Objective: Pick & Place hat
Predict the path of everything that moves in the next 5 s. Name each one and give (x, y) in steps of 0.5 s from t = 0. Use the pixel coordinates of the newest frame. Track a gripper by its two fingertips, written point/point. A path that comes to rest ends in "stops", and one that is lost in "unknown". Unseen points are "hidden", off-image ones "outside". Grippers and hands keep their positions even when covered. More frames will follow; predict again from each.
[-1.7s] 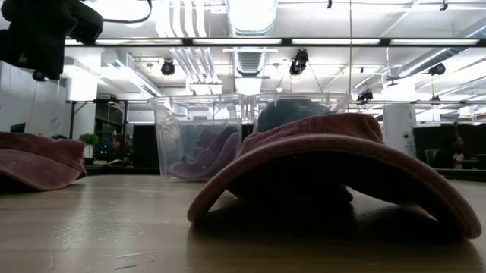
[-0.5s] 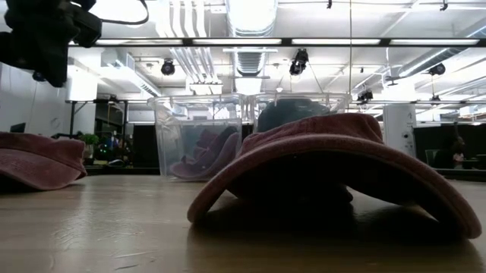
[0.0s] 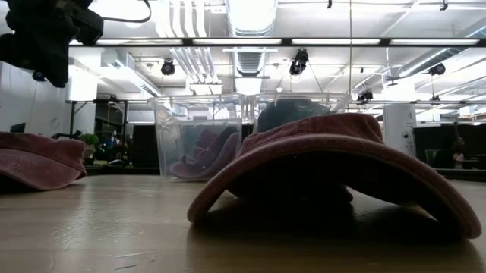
maroon visor hat: (27, 162) (27, 162) (27, 162) (27, 162) (27, 162) (27, 162) (27, 162) (27, 162) (27, 162) (34, 166) (41, 166)
robot's left gripper: (63, 80)/(65, 76) (63, 80)/(65, 76) (59, 86)/(61, 83) (44, 94)/(46, 90) (49, 93)/(51, 89) (61, 95)/(64, 93) (60, 105)/(68, 96) (43, 110)/(52, 99) (30, 138)/(32, 139) (31, 161)/(33, 165) (43, 163)/(43, 164)

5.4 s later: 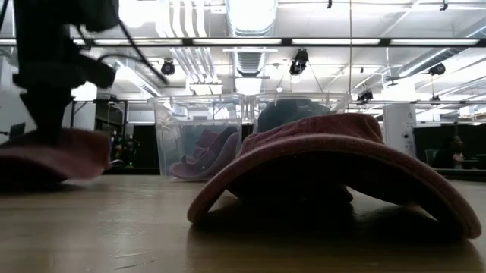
maroon visor hat: (47, 159) (76, 93) (135, 34) (191, 26) (205, 67) (204, 105) (199, 130) (203, 139) (206, 139) stops
robot's left gripper: (55, 146)/(55, 146) (84, 68)/(84, 68) outside outside (211, 50)/(211, 50) (214, 82)/(214, 82) (206, 110)/(206, 110) (209, 126)/(209, 126) (211, 122)/(212, 122) (210, 122)/(214, 122) (212, 110)/(221, 109)

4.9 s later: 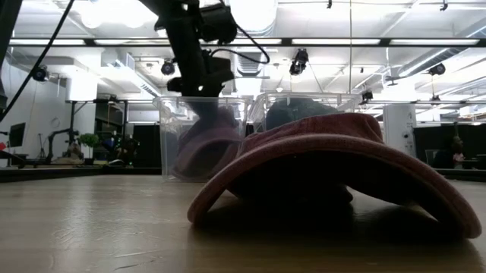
maroon visor hat: (333, 170) (333, 170) (333, 170) (333, 170) (333, 170) (333, 170) (333, 170) (334, 170) (337, 170) (330, 169) (276, 110)
robot's left gripper: (209, 117)/(218, 116) (212, 68)/(221, 65) (182, 6)/outside (140, 12)/(148, 0) (129, 31)/(133, 17) (120, 41)/(123, 27) stops
robot's right gripper: outside outside outside outside outside outside outside/(343, 4) (403, 43)/(354, 67) (386, 125)/(341, 131) (390, 198)/(356, 193) (346, 114)/(346, 114)

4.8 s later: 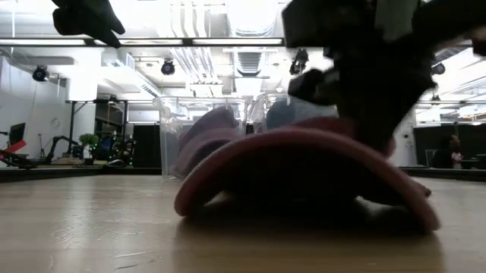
maroon visor hat: (308, 168) (228, 23) (216, 22) (204, 22) (197, 68) (213, 108) (212, 112) (212, 113) (213, 112) (213, 118) (213, 121)
robot's left gripper: (120, 40)/(123, 26) (120, 40)/(123, 27) (120, 40)/(123, 26) (124, 36)/(127, 21) (129, 32)/(133, 17) (129, 31)/(133, 16) (129, 31)/(133, 16) (129, 31)/(133, 16) (130, 31)/(133, 16) (132, 33)/(135, 18) (134, 36)/(138, 23)
robot's right gripper: (364, 168)/(359, 167) (292, 4)/(292, 4) outside (229, 11)/(229, 10) (219, 57)/(219, 57) (232, 95)/(232, 95) (232, 96)/(231, 96) (244, 96)/(239, 91) (221, 54)/(219, 51) (219, 109)/(219, 109) (221, 126)/(220, 126)

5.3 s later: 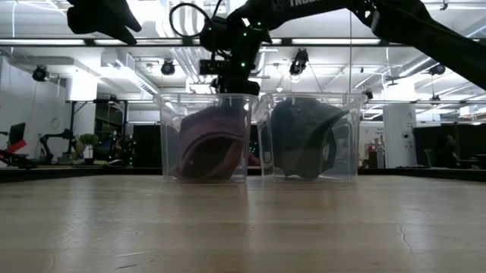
robot's left gripper: (135, 37)/(139, 23) (137, 35)/(141, 21) (145, 25)/(148, 10) outside outside (117, 13)/outside (117, 54)/(109, 36) (117, 81)/(111, 64) (117, 75)/(110, 62) (117, 78)/(109, 67) (117, 78)/(109, 67)
robot's right gripper: (218, 122)/(218, 122) (222, 86)/(222, 86) outside outside outside outside (401, 26)/(401, 26) (384, 45)/(384, 46) (383, 53)/(383, 53) (377, 72)/(377, 72) (375, 75)/(375, 76)

